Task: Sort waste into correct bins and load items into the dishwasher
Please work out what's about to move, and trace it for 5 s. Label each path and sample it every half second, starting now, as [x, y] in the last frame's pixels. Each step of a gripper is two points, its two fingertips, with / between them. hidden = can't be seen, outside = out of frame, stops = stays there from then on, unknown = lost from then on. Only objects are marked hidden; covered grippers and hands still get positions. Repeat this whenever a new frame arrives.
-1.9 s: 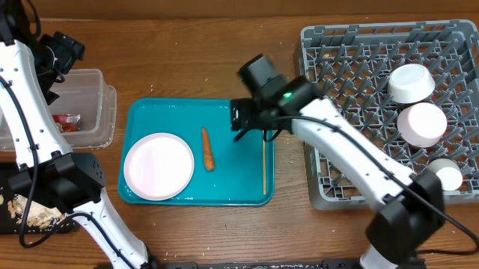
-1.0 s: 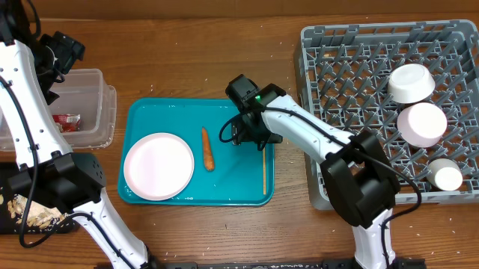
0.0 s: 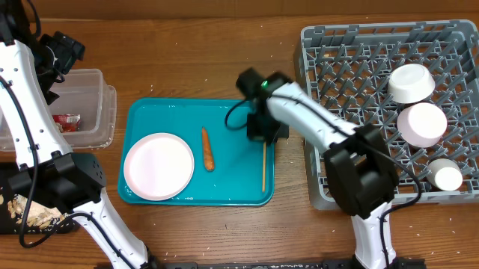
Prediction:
wooden chopstick: [264, 152] [331, 79] [326, 82] [320, 84] stops
orange carrot: [207, 150] [207, 150] [207, 150] [207, 150] [207, 150] [214, 148] [226, 144] [236, 129] [232, 125] [211, 161] [206, 163]
robot's right gripper: [266, 139]/[267, 139] [332, 70]/[332, 70] [326, 73]/[340, 73] [275, 88]/[301, 90] [202, 128]/[235, 122] [203, 151]/[229, 146] [219, 153]/[228, 152] [245, 131]/[252, 131] [216, 144]/[223, 144] [212, 163]/[224, 162] [204, 148]/[218, 147]

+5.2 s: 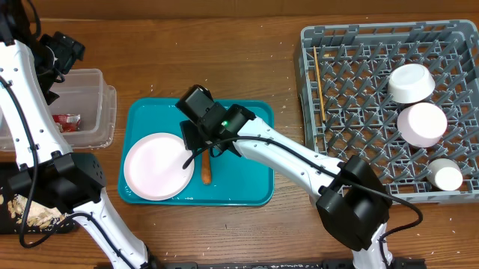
pale pink plate: [159, 167] [159, 167] [159, 167] [229, 116] [299, 65] [358, 42] [386, 54] [371, 55] [370, 61] stops
robot's right gripper: [187, 136]/[204, 132] [186, 150]/[200, 141] [182, 160]/[195, 150] [187, 148]/[187, 148] [259, 83]/[259, 83] [419, 43]/[419, 43] [433, 61]/[433, 61] [411, 56]/[411, 56] [408, 61]/[409, 61] [388, 45]/[435, 51] [326, 83]/[366, 86]

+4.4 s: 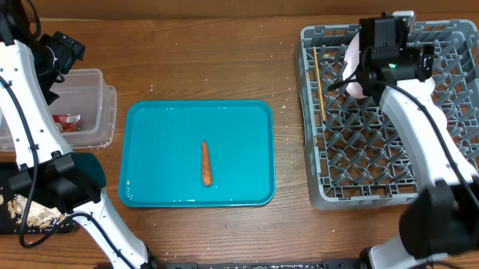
orange carrot: [206, 163] [206, 163] [206, 163] [206, 163] [206, 163] [206, 163] [206, 163] [206, 163] [206, 163] [203, 162] [161, 88]
robot's left gripper: [59, 95]/[81, 60] [59, 95]/[81, 60] [59, 95]/[81, 60] [86, 87]/[109, 54] [158, 97]/[193, 81] [130, 134]/[160, 115] [186, 147]/[224, 139] [197, 163]/[229, 158] [192, 170]/[223, 165] [201, 167]/[206, 166] [161, 92]/[166, 90]
robot's right gripper: [387, 55]/[430, 57] [326, 77]/[365, 77] [347, 77]/[384, 92] stops

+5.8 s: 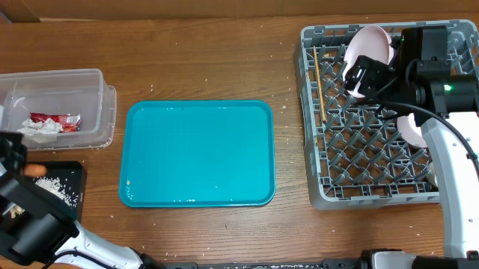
orange carrot: [22, 169] [40, 194] stops
robot's left gripper: [20, 172]/[22, 167] [35, 201]/[39, 186] [48, 184]/[52, 167] [58, 105]/[70, 87] [183, 82]/[217, 77] [197, 100]/[229, 96] stops
robot's right gripper: [347, 77]/[384, 92] [347, 77]/[384, 92] [347, 77]/[384, 92] [347, 77]/[384, 92] [347, 77]/[384, 92] [347, 77]/[384, 92] [408, 101]/[454, 116] [389, 133]/[427, 143] [361, 145]/[396, 145] [353, 149]/[388, 151] [353, 149]/[388, 151]

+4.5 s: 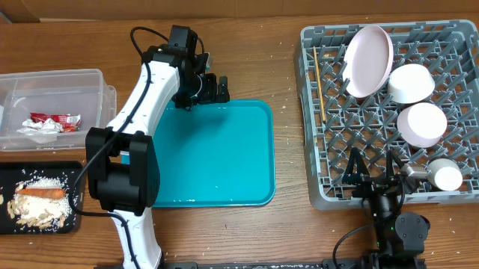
robot's left gripper: [197, 102]/[228, 98] [197, 102]/[228, 98] [195, 114]/[227, 115] [183, 137]/[218, 146] [177, 147]/[213, 156] [166, 160]/[201, 167] [146, 162]/[183, 164] [136, 158]/[175, 158] [132, 158]/[171, 158] [123, 160]/[162, 156] [123, 160]/[162, 156]

